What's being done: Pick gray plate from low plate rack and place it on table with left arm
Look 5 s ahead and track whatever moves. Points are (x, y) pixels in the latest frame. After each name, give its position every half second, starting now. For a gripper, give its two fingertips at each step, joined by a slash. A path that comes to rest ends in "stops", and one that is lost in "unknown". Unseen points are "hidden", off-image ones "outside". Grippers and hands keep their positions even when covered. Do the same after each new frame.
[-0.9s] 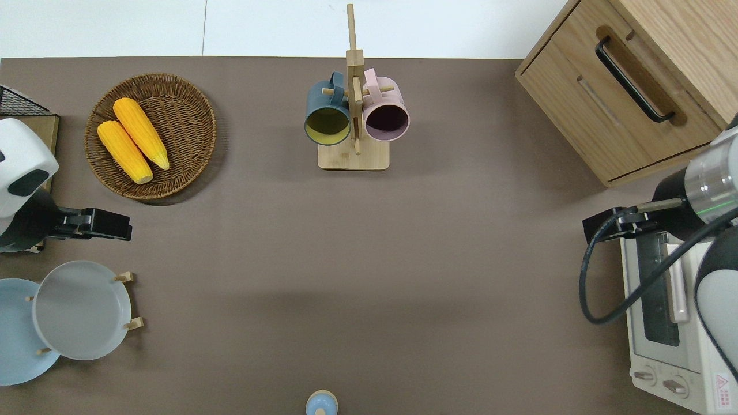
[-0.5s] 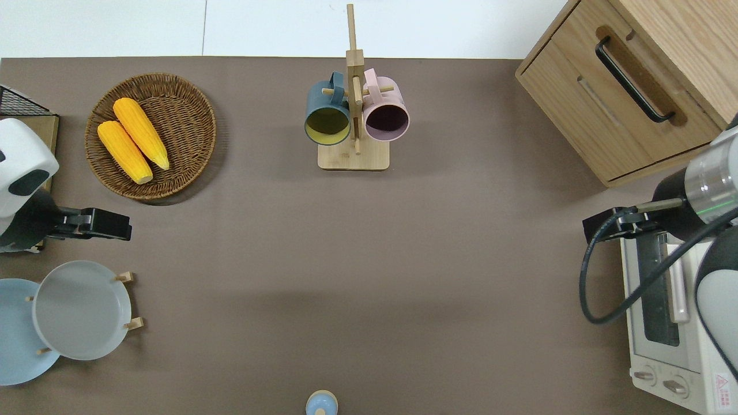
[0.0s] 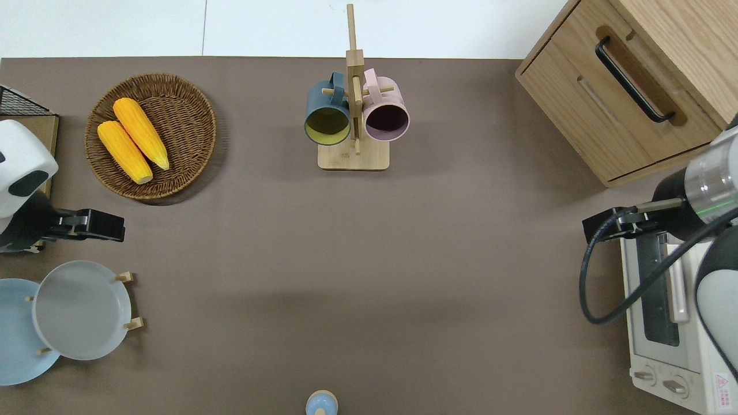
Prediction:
gray plate: (82, 310) (82, 310) (82, 310) (82, 310) (82, 310) (82, 310) (81, 310) (67, 310) (39, 313) (14, 318) (25, 314)
left gripper: (123, 229)/(123, 235) (69, 242)/(69, 248) (32, 290)/(30, 294) (55, 305)/(51, 309) (74, 306)/(69, 310) (68, 307)/(64, 310) (63, 308)/(59, 310) (62, 308)/(59, 310) outside outside (2, 312)/(0, 316)

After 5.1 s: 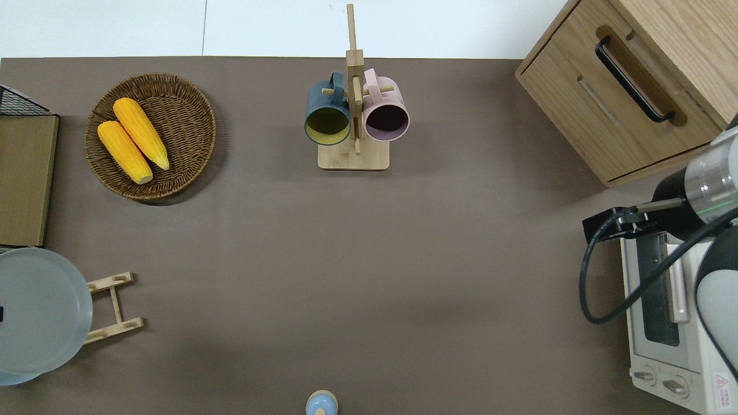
gray plate: (32, 311) (149, 298) (172, 297) (218, 295) (231, 294) (237, 292) (240, 291) stops
left gripper: (2, 312)/(0, 316) (128, 295)/(124, 297) (152, 294)/(148, 296) (200, 291)/(197, 294) (215, 290)/(211, 293) (223, 288)/(219, 291) (203, 280)/(199, 285) (176, 271)/(174, 277) (149, 263)/(148, 270) (114, 240)/(114, 247) (93, 227)/(93, 234)

